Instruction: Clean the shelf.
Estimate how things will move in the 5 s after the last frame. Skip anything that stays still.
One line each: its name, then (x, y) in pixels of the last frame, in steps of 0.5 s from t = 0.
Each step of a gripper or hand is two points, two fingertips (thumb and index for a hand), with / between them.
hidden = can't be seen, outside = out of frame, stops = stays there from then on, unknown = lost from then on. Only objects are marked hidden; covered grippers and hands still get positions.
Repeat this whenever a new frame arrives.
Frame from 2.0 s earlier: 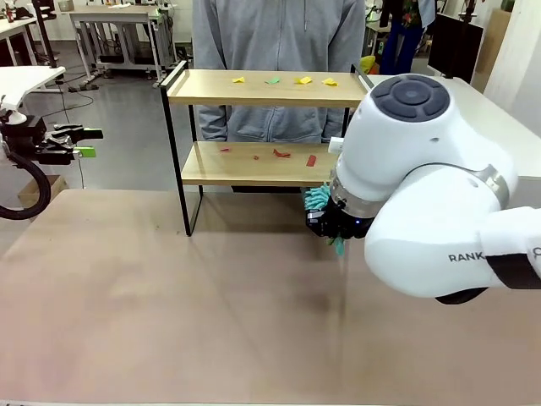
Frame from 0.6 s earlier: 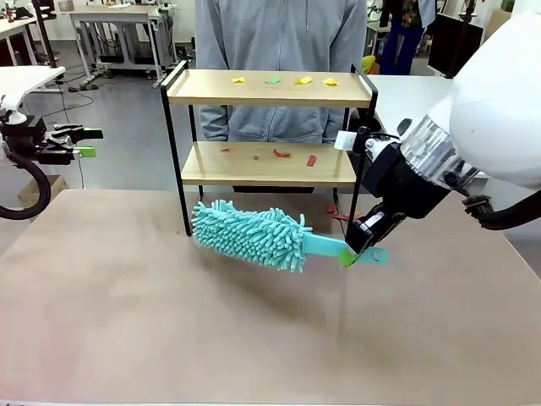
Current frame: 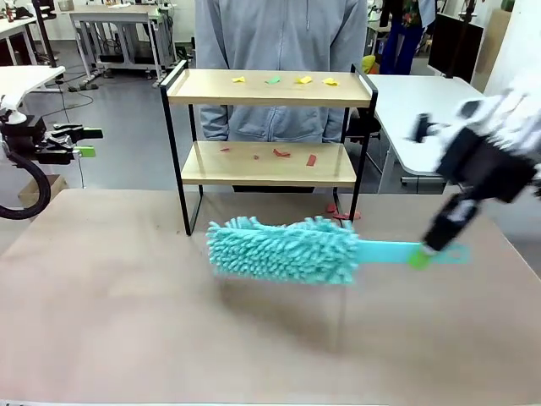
turquoise microfiber duster: (325, 251) (414, 262) (449, 289) (469, 304) (469, 304) (469, 304) (469, 304) (469, 304) (469, 304) (469, 304) (433, 249)
hand on the right: outside outside outside outside outside outside (302, 51)/(299, 55) (302, 59)/(299, 66) (301, 66)/(299, 74) (301, 66)/(299, 74) (306, 60)/(307, 67)

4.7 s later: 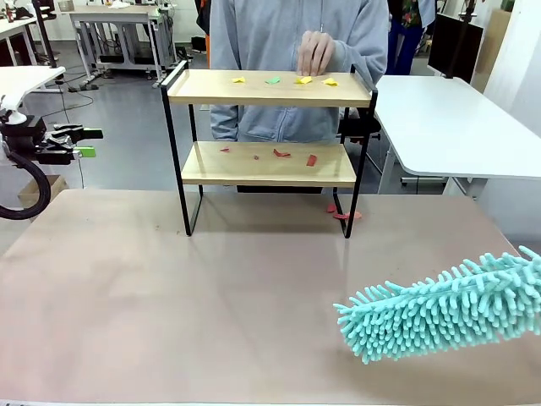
turquoise microfiber duster: (469, 304) (409, 212) (349, 135) (290, 68) (254, 34) (232, 23) (211, 13) (194, 37) (195, 54) (194, 67) (215, 69)
yellow paper scrap: (238, 80) (238, 80) hidden hidden hidden hidden (238, 80) (238, 80) (238, 80) (238, 80) (255, 81)
right gripper: outside (538, 154)/(539, 148) (471, 117)/(477, 115) (359, 55)/(372, 59) (293, 26)/(309, 32) (258, 19)/(273, 24) (222, 12)/(237, 16) (196, 47)/(202, 48) (191, 68)/(196, 68) (189, 81)/(194, 81) (211, 83)/(216, 83)
hand on the right: (302, 66)/(299, 74) (310, 56)/(312, 63) outside outside outside outside outside outside outside outside outside

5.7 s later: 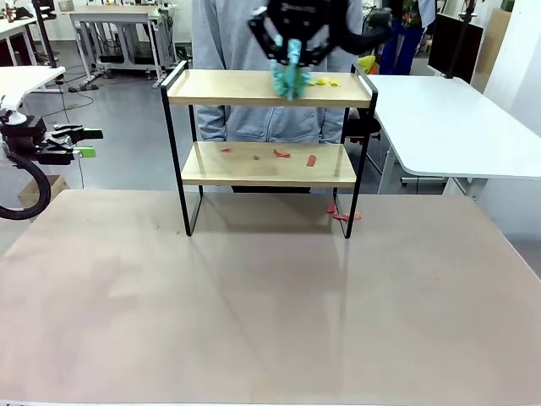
turquoise microfiber duster: (291, 72) (348, 72) (354, 68) (336, 48) (284, 30) (243, 71) (296, 165) (360, 250) (384, 280) (389, 283) (389, 283)
yellow paper scrap: (312, 82) hidden hidden (365, 217) stops
green paper scrap: hidden (383, 137) (380, 188) (377, 227) stops
yellow paper scrap: (322, 80) (374, 131) (385, 185) (385, 216) stops
yellow paper scrap: (334, 83) (375, 176) (382, 197) (381, 195) (381, 195) (381, 195) hidden (381, 195) stops
right gripper: (289, 85)/(295, 85) (352, 94)/(362, 95) (356, 85)/(368, 87) (345, 59)/(357, 62) (325, 39)/(337, 44) (323, 76)/(333, 78) (394, 159)/(401, 155) (470, 243)/(475, 236) (499, 277)/(503, 269) (504, 282)/(508, 274) (504, 282)/(508, 274)

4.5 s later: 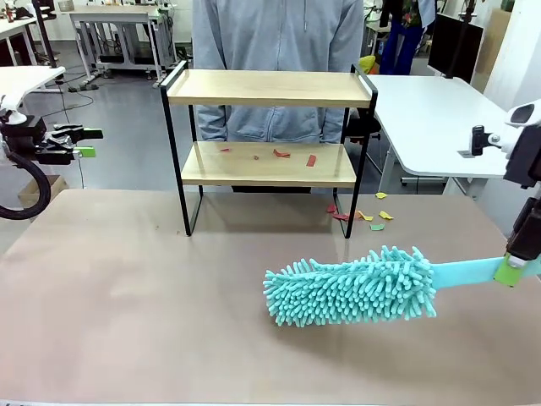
turquoise microfiber duster: (389, 283) (389, 283) (389, 283) (389, 283) (364, 265) (322, 234) (280, 203) (260, 187) (253, 182) (238, 166) (230, 148)
right gripper: (504, 282)/(508, 274) (504, 282)/(508, 274) (504, 282)/(508, 274) (504, 282)/(508, 274) (470, 271)/(474, 263) (413, 251)/(418, 245) (356, 232)/(362, 226) (325, 223)/(332, 218) (311, 220)/(319, 215) (279, 206)/(287, 201) (255, 186)/(263, 183)

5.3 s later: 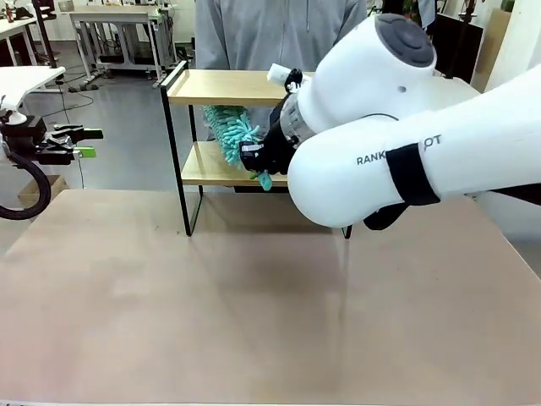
turquoise microfiber duster: (236, 142) (219, 137) (210, 141) (203, 144) (206, 145) (227, 144) (277, 145) (327, 145) (345, 147) (347, 148) (294, 144)
right gripper: (252, 177)/(260, 174) (224, 168)/(232, 167) (212, 173)/(220, 172) (203, 178)/(211, 177) (206, 181)/(214, 180) (227, 180)/(235, 180) (278, 178)/(286, 177) (329, 175)/(336, 175) (350, 179)/(358, 178) (354, 181)/(363, 179) (318, 174)/(329, 172)

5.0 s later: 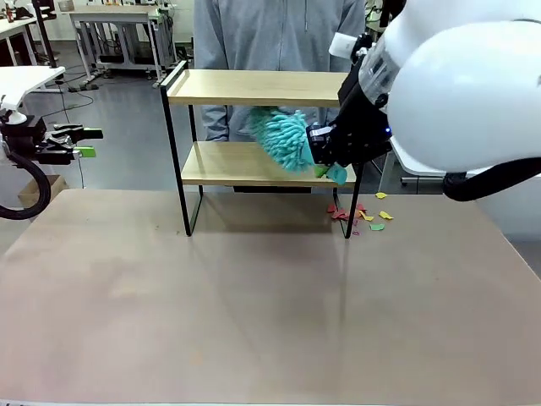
turquoise microfiber duster: (294, 144) (283, 217) (365, 237) (434, 254) (448, 259) (448, 257) (447, 254) (439, 235) (409, 198) (359, 179) (340, 172)
left gripper: (102, 134)/(96, 152) (102, 134)/(96, 152) (102, 134)/(96, 152) (102, 134)/(96, 152) (102, 134)/(96, 152) (102, 134)/(96, 152) (102, 133)/(96, 152) (105, 134)/(98, 153) (115, 143)/(109, 161) (121, 155)/(120, 170) (123, 160)/(124, 174)
right gripper: (318, 174)/(329, 172) (353, 228)/(361, 225) outside outside outside outside outside outside (524, 180)/(527, 173) (465, 169)/(468, 162) (441, 165)/(445, 159)

